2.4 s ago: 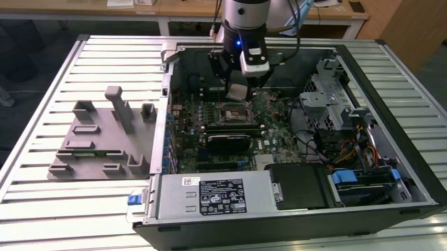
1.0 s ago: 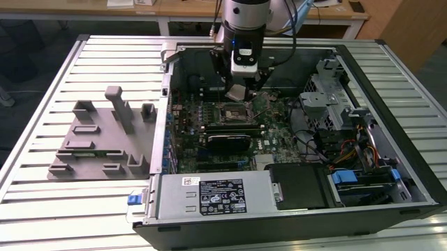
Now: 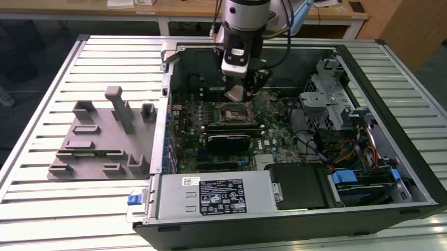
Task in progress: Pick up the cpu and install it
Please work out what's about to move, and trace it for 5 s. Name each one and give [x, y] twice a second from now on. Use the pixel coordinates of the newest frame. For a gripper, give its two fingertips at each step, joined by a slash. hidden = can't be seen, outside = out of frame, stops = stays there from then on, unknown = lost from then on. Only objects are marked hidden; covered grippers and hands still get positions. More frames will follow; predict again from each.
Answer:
gripper: [244, 104]/[230, 94] [243, 104]/[231, 94] [242, 105]/[231, 94] [242, 106]/[231, 94] [241, 107]/[232, 95] [240, 107]/[232, 95] [239, 108]/[233, 95] stops

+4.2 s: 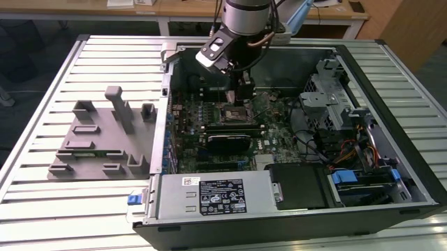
square silver CPU: [235, 96] [236, 97] [236, 98] [237, 99] [237, 101] [237, 102] [238, 104] [238, 105] stops
gripper: [237, 108]/[234, 95] [236, 109]/[234, 96] [236, 110]/[235, 97] [237, 111]/[235, 98] [238, 113]/[236, 100] [238, 114]/[236, 101] [238, 115]/[236, 102] [237, 116]/[236, 103] stops

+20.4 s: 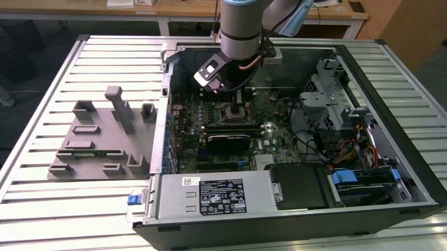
gripper: [234, 114]/[234, 113] [235, 114]/[235, 114] [235, 114]/[235, 114] [235, 115]/[235, 115] [235, 115]/[235, 115] [235, 114]/[235, 114] [236, 111]/[236, 111] [236, 107]/[236, 106] [237, 103]/[237, 103] stops

